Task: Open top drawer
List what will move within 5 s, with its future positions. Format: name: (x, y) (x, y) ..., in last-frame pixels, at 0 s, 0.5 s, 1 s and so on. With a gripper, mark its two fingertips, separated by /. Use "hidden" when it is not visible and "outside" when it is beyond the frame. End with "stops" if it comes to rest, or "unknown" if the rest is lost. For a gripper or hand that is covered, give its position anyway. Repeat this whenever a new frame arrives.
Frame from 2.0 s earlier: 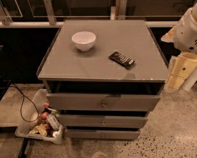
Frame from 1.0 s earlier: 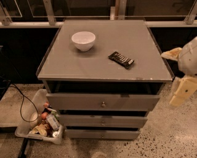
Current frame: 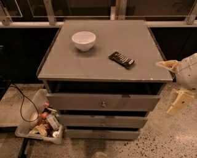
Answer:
robot gripper with yellow fingers: (156, 64)/(166, 115) (149, 73)/(158, 121) (144, 81)/(152, 127) (143, 84)/(150, 127) (142, 86)/(144, 127) (140, 87)/(138, 125) (135, 85)/(133, 123) (132, 85)/(131, 122) (132, 86)/(132, 121) (133, 88)/(134, 123) (133, 90)/(134, 118)

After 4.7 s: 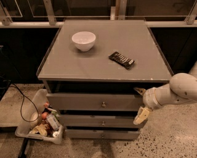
gray top drawer: (103, 95) (103, 96) (103, 96) (103, 97) (103, 99) (103, 99) (103, 99) (103, 100) (103, 100) (103, 103) (103, 104)
robot gripper with yellow fingers: (134, 89)/(135, 123) (133, 91)/(133, 116) (132, 93)/(132, 109) (132, 95)/(131, 105) (131, 98)/(131, 107) (131, 98)/(131, 107) (130, 98)/(130, 114) (131, 99)/(130, 121) (133, 99)/(132, 125) (134, 104)/(132, 119) (133, 106)/(133, 118)

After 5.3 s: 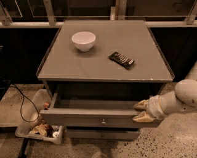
gray top drawer: (103, 104) (103, 104) (103, 104) (103, 106) (103, 108) (103, 110) (102, 112) (102, 112) (102, 113) (102, 118) (102, 120)
robot gripper with yellow fingers: (133, 107)/(133, 119) (135, 102)/(135, 129) (138, 105)/(142, 140) (138, 111)/(139, 130) (138, 116)/(138, 129) (137, 119)/(139, 132) (137, 123)/(139, 135) (137, 123)/(140, 139) (138, 124)/(144, 153) (142, 134)/(145, 152) (144, 140)/(148, 154)

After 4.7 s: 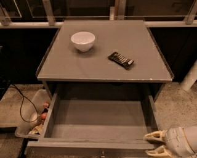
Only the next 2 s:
robot gripper with yellow fingers: (143, 138)/(146, 152) (144, 141)/(149, 155) (145, 145)/(151, 157) (146, 142)/(151, 157) (147, 132)/(152, 157)

